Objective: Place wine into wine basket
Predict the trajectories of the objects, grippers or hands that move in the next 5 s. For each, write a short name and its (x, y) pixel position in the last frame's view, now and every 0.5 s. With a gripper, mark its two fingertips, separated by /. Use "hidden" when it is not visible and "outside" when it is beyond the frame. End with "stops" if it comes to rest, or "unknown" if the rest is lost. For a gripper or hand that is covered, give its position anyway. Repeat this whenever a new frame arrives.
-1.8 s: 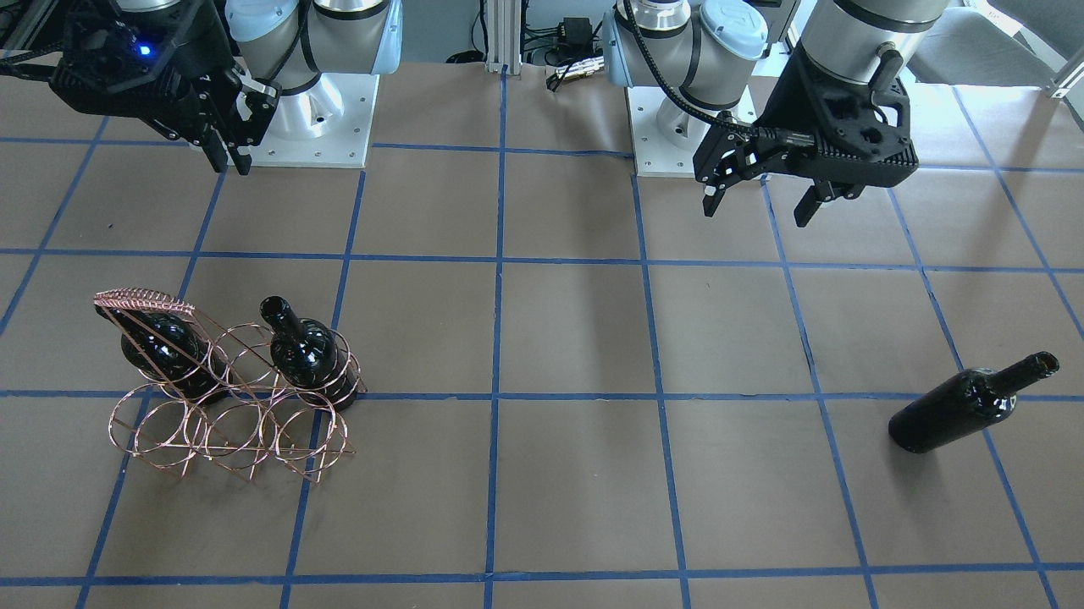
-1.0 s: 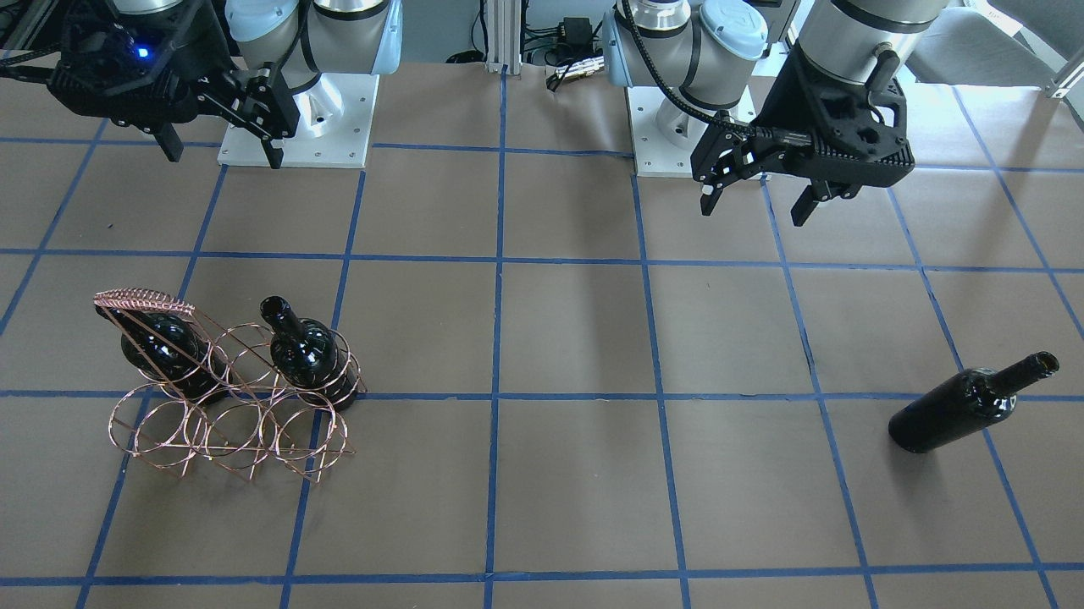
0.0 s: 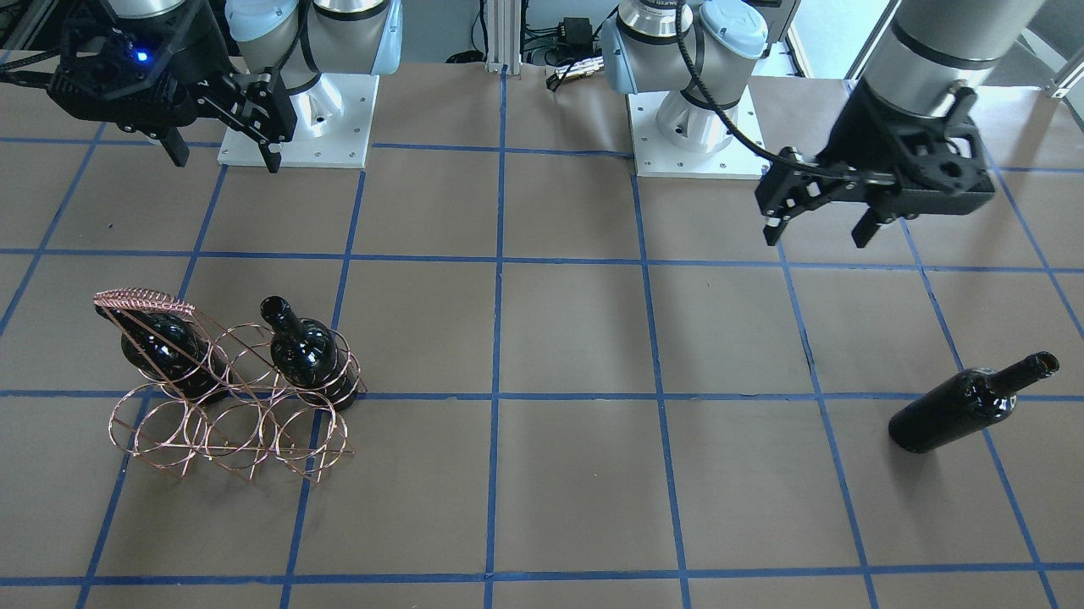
dark wine bottle: (964, 406) (964, 406) (964, 406) (964, 406) (964, 406) (964, 406) (964, 406) (958, 406) (943, 404) (927, 403) (798, 390)
robot's left gripper: (849, 242)/(769, 240) (1012, 251)/(935, 256) outside/(1033, 290) outside/(1050, 336) outside/(1019, 378) (1060, 387)/(1004, 390) (1053, 377)/(1001, 380) (1041, 373)/(1002, 374) (1036, 369)/(1012, 370) (1016, 360)/(990, 362) (863, 345)/(835, 347)
robot's right gripper: (274, 170)/(184, 164) (248, 176)/(222, 175) (233, 177)/(233, 177) (230, 178)/(230, 178) (230, 177)/(230, 177) (242, 178)/(221, 177) (237, 179)/(225, 178) (253, 178)/(206, 176) (270, 174)/(183, 170) (267, 175)/(183, 171) (260, 178)/(196, 174)

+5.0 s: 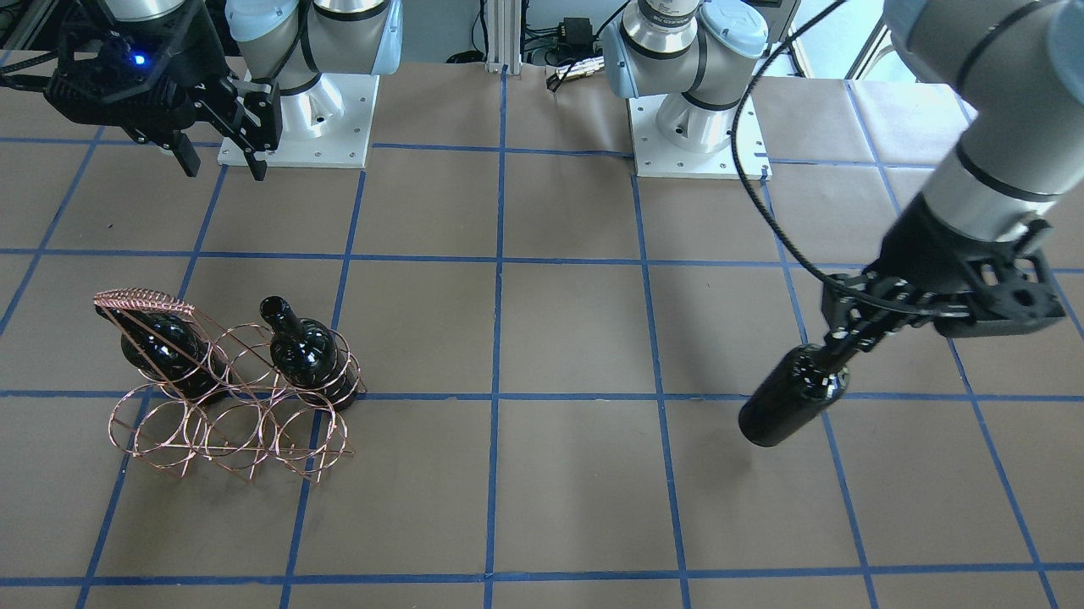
dark wine bottle: (799, 391) (695, 343) (596, 297) (590, 282) (585, 267) (582, 260) stops
robot's left gripper: (865, 346)/(837, 348) (698, 298)/(672, 298) (624, 260)/(599, 260) (610, 246)/(585, 246) (609, 224)/(585, 224) (606, 223)/(582, 223) (605, 225)/(578, 224) (635, 219)/(567, 218) (733, 221)/(657, 229) (907, 240)/(832, 252) (962, 275)/(888, 287)
robot's right gripper: (260, 178)/(196, 174) (258, 179)/(201, 175) (263, 177)/(193, 173) (266, 175)/(189, 170) (273, 171)/(182, 166) (277, 168)/(183, 162) (277, 167)/(184, 161) (284, 163)/(192, 157) (287, 173)/(199, 162) (315, 171)/(227, 165) (448, 156)/(364, 157)

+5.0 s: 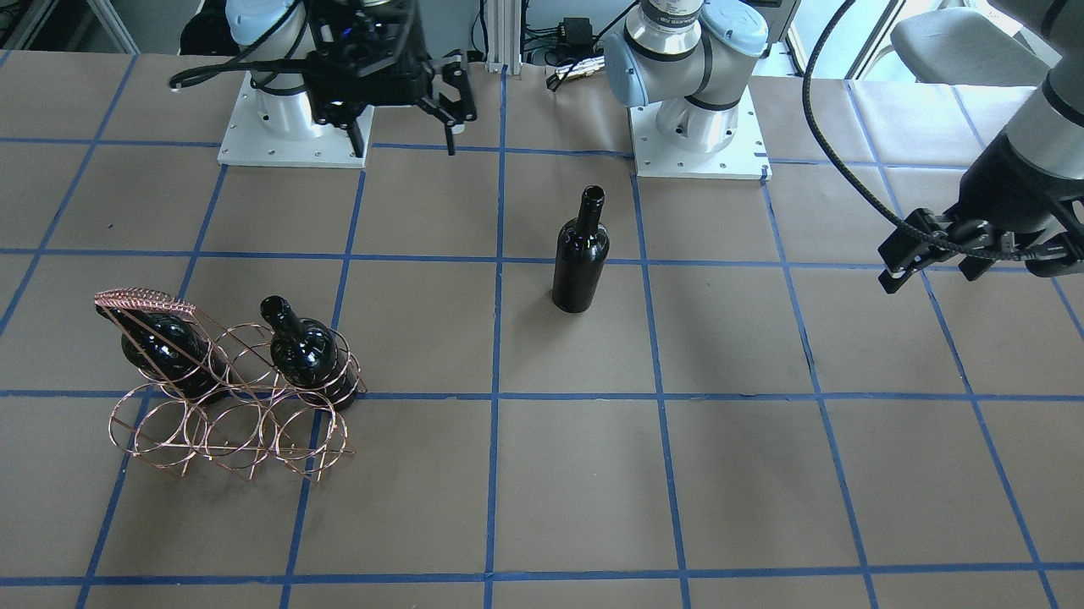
robot's left gripper: (962, 275)/(888, 287) (989, 297)/(916, 307) (989, 308)/(920, 318) (980, 327)/(911, 335) stops
robot's right gripper: (446, 156)/(362, 157) (597, 163)/(523, 161) (652, 175)/(583, 170) (625, 201)/(559, 194) (630, 220)/(562, 215) (626, 230)/(562, 225) (618, 230)/(559, 224) (613, 228)/(563, 224) (600, 227)/(573, 226) (597, 225)/(574, 223) (599, 215)/(576, 214)

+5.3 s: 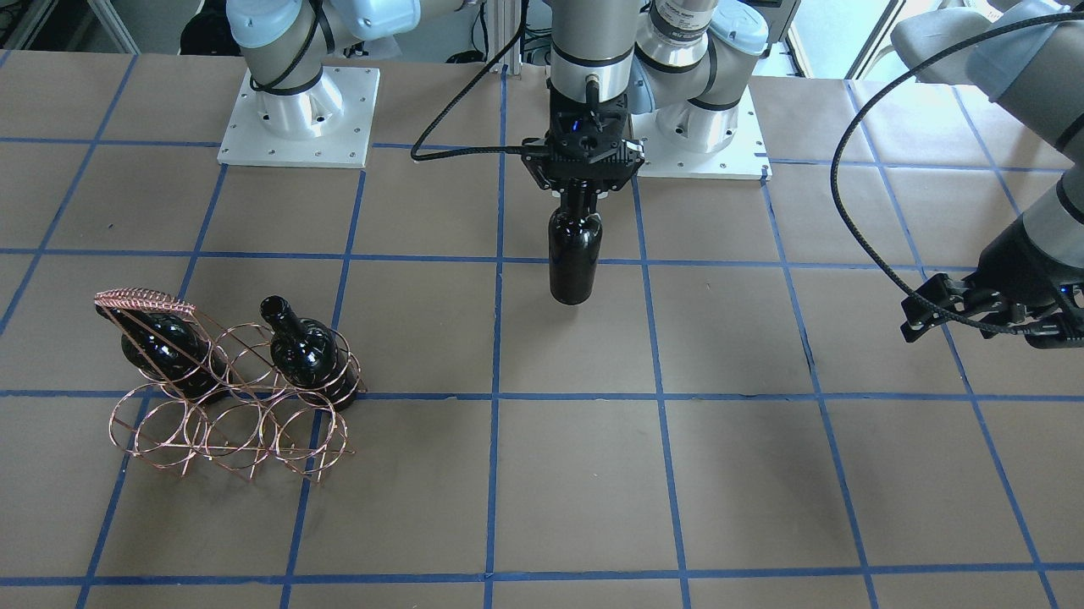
dark wine bottle: (574, 245) (438, 237) (302, 229) (196, 230) (192, 262) (189, 294) (194, 306) (202, 310) (205, 313) stops
robot's left gripper: (978, 332)/(907, 336) (972, 334)/(903, 340) (936, 328)/(867, 341) (824, 304)/(747, 313) (810, 302)/(732, 310) (806, 289)/(726, 295) (778, 273)/(698, 273) (777, 260)/(698, 257) (779, 240)/(699, 234) (777, 235)/(697, 229) (777, 231)/(698, 226)
robot's right gripper: (558, 202)/(533, 201) (393, 155)/(364, 153) (239, 164)/(205, 161) (158, 203)/(122, 199) (154, 248)/(119, 245) (157, 261)/(123, 258) (165, 263)/(131, 261) (172, 274)/(139, 272) (173, 278)/(141, 275) stops

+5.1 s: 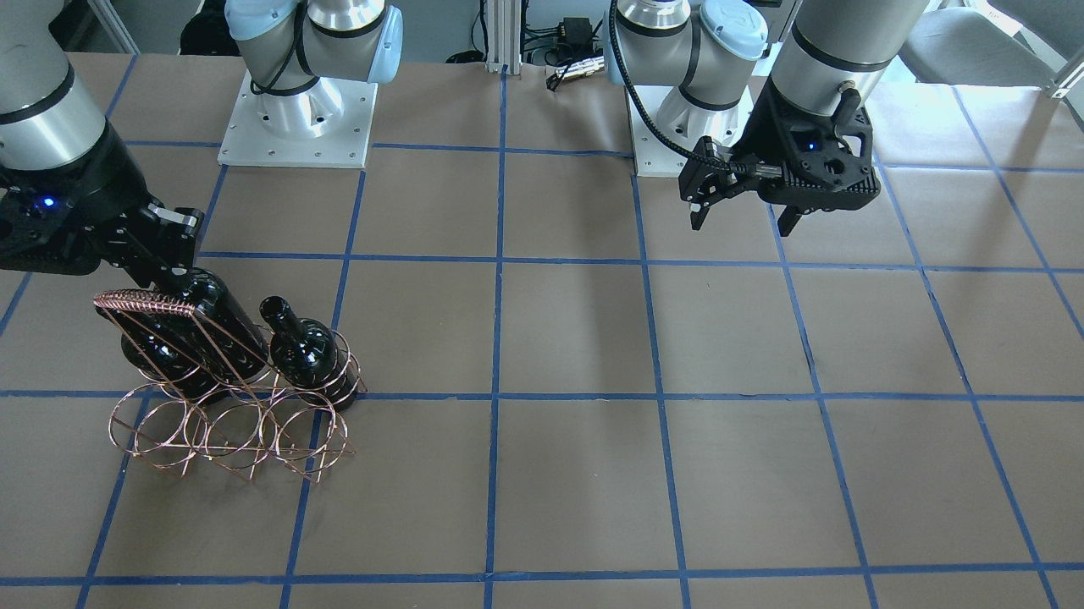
dark wine bottle: (212, 320) (218, 325) (224, 331) (230, 336) (234, 339) stops
robot's right gripper: (181, 285)/(149, 282) (186, 290)/(155, 288) (194, 298)/(163, 295) (201, 309)/(172, 306) (210, 315)/(181, 312) (219, 319)/(191, 316) (224, 324)/(196, 321) (228, 328)/(201, 326) (235, 331)/(187, 324) (232, 310)/(148, 298) (297, 239)/(210, 232)

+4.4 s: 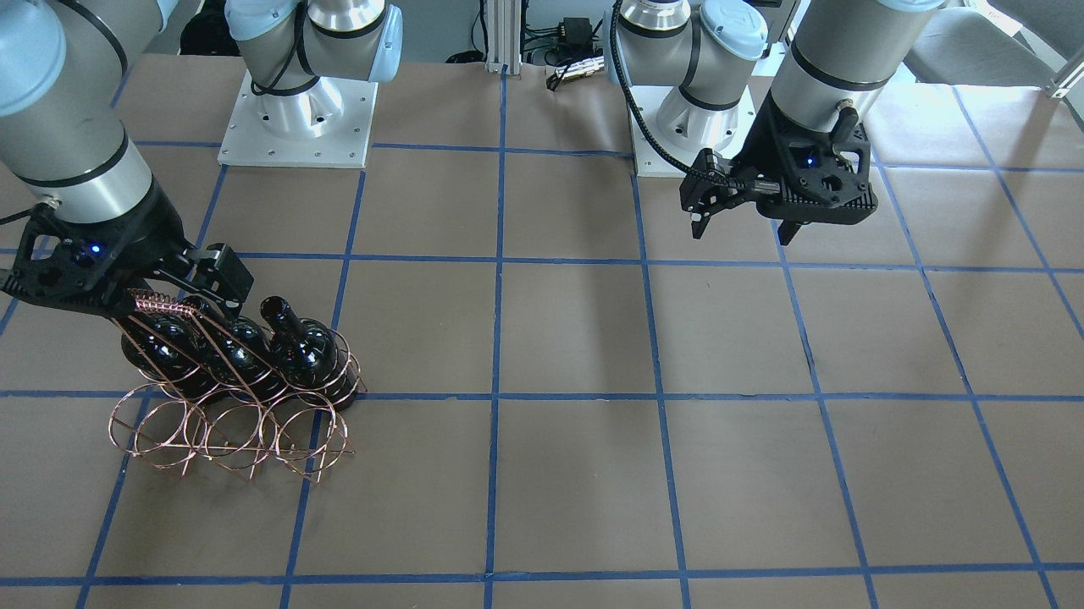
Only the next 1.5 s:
robot's right gripper: (232, 317)/(149, 304) (287, 245)/(200, 237) (316, 217)/(225, 218) (282, 211)/(185, 216)

